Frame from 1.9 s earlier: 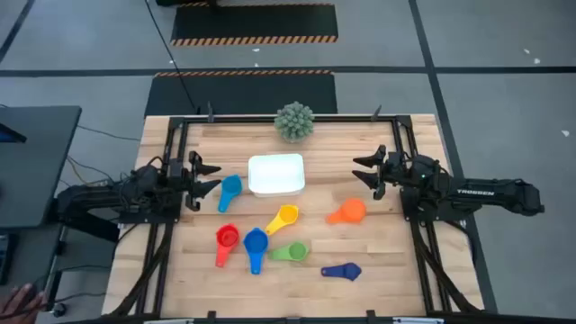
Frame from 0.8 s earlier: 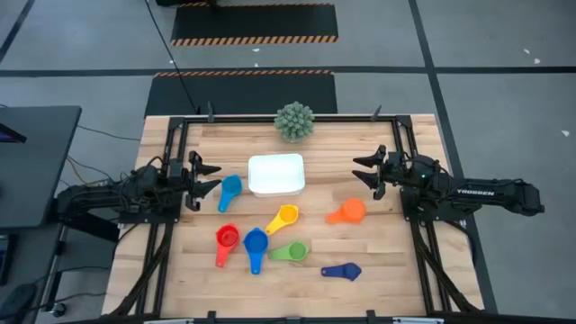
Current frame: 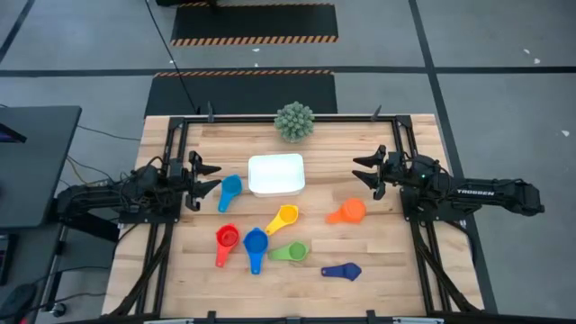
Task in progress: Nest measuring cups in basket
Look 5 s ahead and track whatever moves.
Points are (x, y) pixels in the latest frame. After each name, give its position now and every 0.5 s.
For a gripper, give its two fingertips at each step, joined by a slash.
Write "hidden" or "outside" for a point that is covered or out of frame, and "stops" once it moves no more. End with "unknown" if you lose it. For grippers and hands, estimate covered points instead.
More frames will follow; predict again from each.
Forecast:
robot's left gripper: (222, 168)/(222, 180) (222, 167)/(221, 177) (228, 171)/(227, 182) (240, 174)/(240, 186) (262, 175)/(262, 188) (285, 183)/(285, 195) (307, 189)/(306, 201) (322, 199)/(319, 210) (330, 205)/(327, 216) (332, 213)/(328, 224) (333, 215)/(327, 224)

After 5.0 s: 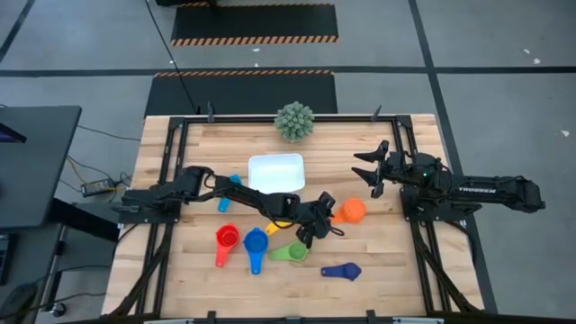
orange measuring cup: (348, 212) (348, 212) (348, 212) (348, 212) (348, 212) (348, 207) (345, 208) (337, 203) (332, 195) (327, 187) (323, 177)
robot's left gripper: (333, 215)/(327, 224) (337, 213)/(331, 222) (334, 214)/(327, 223) (334, 215)/(327, 221) (332, 216)/(329, 219) (331, 218)/(331, 218) (330, 219)/(330, 220) (322, 216)/(322, 217) (321, 212)/(321, 213) (318, 214)/(318, 214) (309, 193)/(309, 194)
robot's right gripper: (351, 167)/(353, 155) (351, 168)/(353, 155) (351, 168)/(353, 156) (351, 168)/(353, 156) (351, 168)/(353, 156) (351, 169)/(353, 157) (350, 172)/(351, 160) (346, 174)/(348, 162) (343, 177)/(347, 164) (342, 183)/(346, 169) (341, 184)/(345, 169)

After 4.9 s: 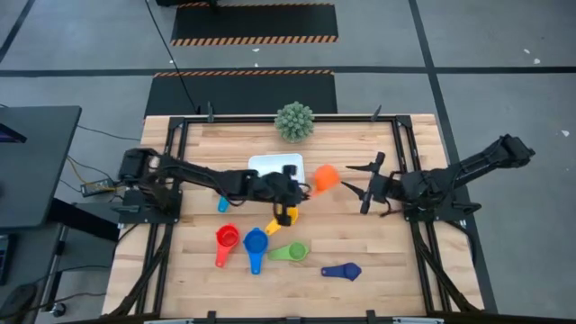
orange measuring cup: (323, 180) (323, 165) (329, 160) (332, 161) (333, 163) (334, 165) (334, 167) (334, 171) (325, 176) (329, 181) (336, 191)
robot's left gripper: (309, 198)/(309, 198) (310, 184)/(310, 184) (315, 181)/(315, 181) (316, 181)/(316, 181) (316, 180)/(316, 181) (316, 180)/(316, 182) (309, 176)/(309, 187) (295, 172)/(296, 183) (290, 169)/(291, 180) (280, 183)/(280, 193) (273, 186)/(272, 196)
robot's right gripper: (341, 182)/(345, 167) (338, 185)/(343, 172) (333, 179)/(339, 168) (330, 170)/(334, 164) (330, 166)/(331, 164) (331, 165)/(331, 164) (332, 171)/(332, 170) (330, 179)/(330, 178) (323, 186)/(323, 186) (331, 198)/(331, 197) (343, 207)/(343, 207)

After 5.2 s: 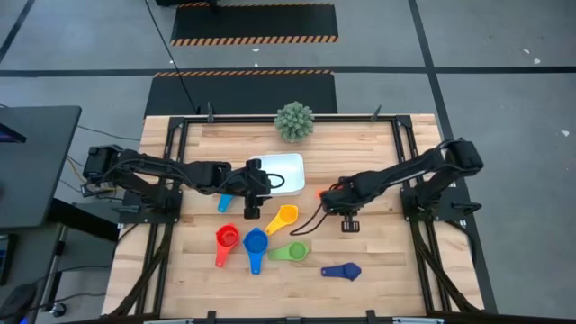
robot's left gripper: (272, 187)/(272, 197) (270, 187)/(270, 197) (270, 187)/(271, 197) (270, 187)/(271, 197) (272, 187)/(273, 197) (270, 201)/(270, 211) (266, 218)/(267, 228) (266, 227)/(270, 236) (266, 236)/(273, 244) (270, 249)/(276, 256) (260, 246)/(266, 252)
robot's right gripper: (343, 211)/(343, 210) (343, 214)/(343, 214) (339, 215)/(339, 214) (334, 217)/(334, 215) (336, 218)/(336, 212) (338, 217)/(336, 206) (330, 207)/(331, 195) (333, 205)/(334, 192) (336, 215)/(336, 202) (337, 220)/(336, 206) (335, 223)/(335, 210)

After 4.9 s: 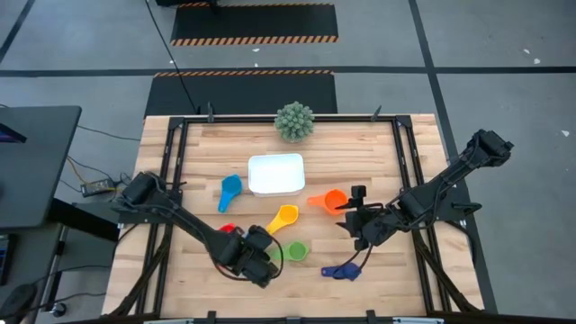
large blue measuring cup: hidden (256, 248) (256, 248) (255, 247) (254, 246) (257, 245) (263, 238) (279, 226) (303, 212) (320, 199) (328, 191)
robot's left gripper: (259, 249)/(265, 255) (263, 244)/(269, 250) (264, 243)/(270, 250) (263, 242)/(269, 249) (264, 249)/(265, 250) (260, 255)/(261, 256) (261, 249)/(261, 250) (277, 240)/(277, 241) (306, 221)/(306, 221) (322, 207)/(321, 208) (327, 202)/(327, 202)
robot's right gripper: (336, 223)/(336, 209) (335, 223)/(335, 209) (335, 225)/(334, 211) (334, 226)/(333, 213) (334, 227)/(333, 213) (335, 227)/(333, 213) (336, 226)/(335, 212) (342, 222)/(342, 209) (352, 217)/(353, 205) (355, 213)/(357, 201) (348, 208)/(351, 196)

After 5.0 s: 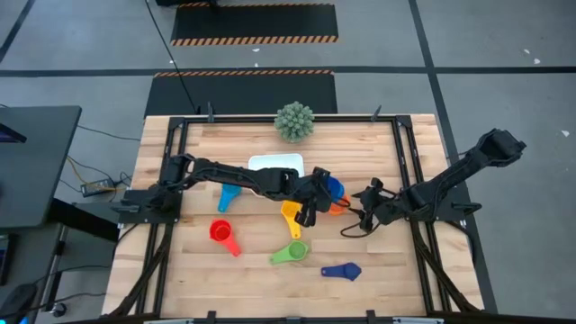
large blue measuring cup: (328, 191) (327, 196) (328, 200) (327, 200) (326, 201) (326, 202) (326, 203) (326, 203) (327, 203) (328, 202) (331, 202)
robot's left gripper: (327, 202)/(327, 202) (326, 208)/(325, 208) (326, 210)/(326, 210) (324, 210)/(324, 210) (324, 210)/(323, 211) (325, 208)/(323, 212) (317, 198)/(313, 205) (317, 188)/(311, 202) (318, 185)/(311, 198) (323, 183)/(316, 196) (329, 176)/(322, 189)
robot's right gripper: (348, 208)/(351, 196) (342, 211)/(345, 199) (340, 212)/(342, 199) (342, 214)/(344, 202) (342, 214)/(344, 202) (342, 214)/(344, 202) (343, 213)/(345, 201) (343, 196)/(348, 185) (343, 192)/(347, 181) (338, 191)/(341, 180) (336, 193)/(338, 182)

